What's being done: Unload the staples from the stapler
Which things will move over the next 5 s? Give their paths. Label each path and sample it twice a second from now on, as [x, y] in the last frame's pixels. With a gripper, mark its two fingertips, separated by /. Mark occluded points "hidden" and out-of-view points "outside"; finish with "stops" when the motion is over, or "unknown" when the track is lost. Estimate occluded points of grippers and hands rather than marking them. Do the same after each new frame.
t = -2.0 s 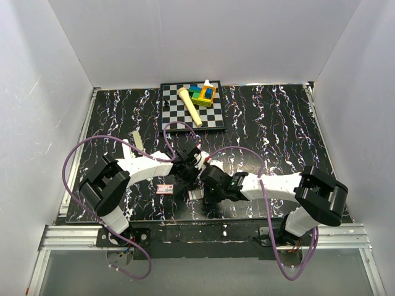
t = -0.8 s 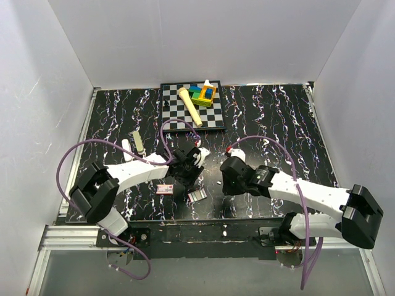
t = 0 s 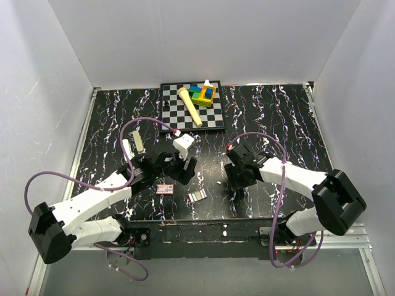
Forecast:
robot's left gripper: [182, 164]/[195, 173] [176, 159]/[195, 169] [173, 160]/[192, 169] [173, 160]/[192, 169] [173, 160]/[192, 169] [170, 157]/[190, 165] [165, 152]/[186, 160] [162, 153]/[183, 160] stops
robot's right gripper: [232, 188]/[244, 185] [232, 187]/[242, 184] [234, 187]/[241, 184] [234, 185]/[237, 185] [234, 186]/[236, 186] [216, 183]/[218, 182] [198, 189]/[201, 188] stops

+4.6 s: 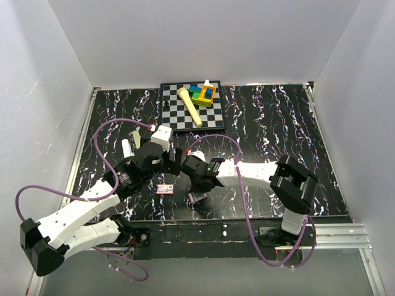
robot's left gripper: [161, 153]/[182, 160] [161, 153]/[182, 160] [161, 153]/[182, 160] [161, 153]/[182, 160] [157, 151]/[179, 158] [156, 151]/[178, 157] [150, 148]/[172, 153] [129, 144]/[152, 143] [122, 144]/[144, 141] stops
robot's right gripper: [197, 192]/[200, 191] [198, 191]/[200, 190] [199, 190]/[201, 189] [200, 189]/[202, 189] [196, 187]/[198, 187] [196, 186]/[199, 186] [192, 184]/[195, 184] [193, 184]/[195, 183] [196, 185]/[198, 184] [198, 187]/[200, 187] [198, 189]/[201, 188]

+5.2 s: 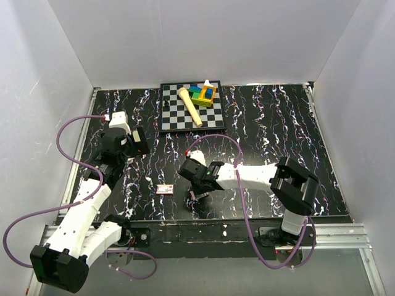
robot's right gripper: [197, 189]/[202, 188] [196, 186]/[203, 184] [214, 178]/[222, 174] [219, 187]/[227, 180] [216, 187]/[223, 180] [214, 186]/[220, 179] [214, 186]/[221, 180] [218, 184]/[221, 181] [218, 185]/[220, 184] [208, 188]/[210, 186] [203, 193]/[206, 192]

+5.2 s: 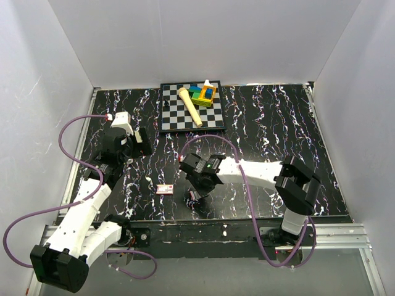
robot's left gripper: [129, 145]/[151, 142] [129, 145]/[151, 142] [129, 145]/[151, 142] [131, 145]/[152, 143] [143, 152]/[163, 154] [154, 168]/[154, 168] [155, 176]/[155, 176] [155, 185]/[155, 185] [157, 188]/[157, 188] stops
robot's right gripper: [202, 194]/[204, 193] [201, 195]/[203, 193] [199, 194]/[204, 191] [200, 189]/[206, 184] [208, 186]/[214, 182] [212, 187]/[217, 185] [206, 188]/[211, 186] [205, 189]/[210, 187] [204, 189]/[209, 187] stops

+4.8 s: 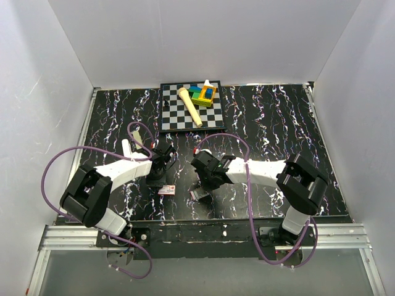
red and white staple box sleeve: [167, 190] [170, 191] [180, 192] [186, 192] [187, 192] [189, 192] [191, 191] [191, 191] [192, 191] [194, 191] [195, 191]
robot's left gripper: [158, 190]/[158, 190] [163, 190]/[163, 190] [172, 192]/[172, 192] [177, 193]/[177, 193] [179, 194]/[179, 194] [183, 195]/[183, 195] [184, 195]/[184, 195] stops
robot's right gripper: [206, 190]/[207, 189] [207, 188]/[207, 188] [208, 188]/[208, 188] [208, 188]/[208, 188] [209, 186]/[209, 186] [208, 186]/[208, 186] [206, 186]/[206, 186] [205, 186]/[205, 186] [205, 186]/[207, 186] [207, 188]/[212, 188] [216, 181]/[216, 181]

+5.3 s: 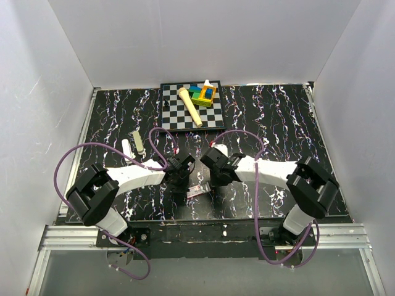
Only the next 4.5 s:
robot's left gripper: [186, 196]/[186, 196] [186, 195]/[186, 195] [186, 195]/[186, 195] [186, 195]/[186, 195] [184, 194]/[184, 194] [170, 181]/[178, 182] [156, 166]/[177, 170] [148, 147]/[172, 153] [147, 138]/[171, 144] [143, 134]/[167, 140]
robot's right gripper: [216, 183]/[216, 183] [210, 183]/[210, 183] [205, 185]/[205, 185] [202, 186]/[202, 186] [211, 184]/[212, 184] [227, 175]/[236, 174] [237, 166]/[257, 162] [243, 161]/[265, 156] [250, 159]/[274, 154] [254, 157]/[278, 153]

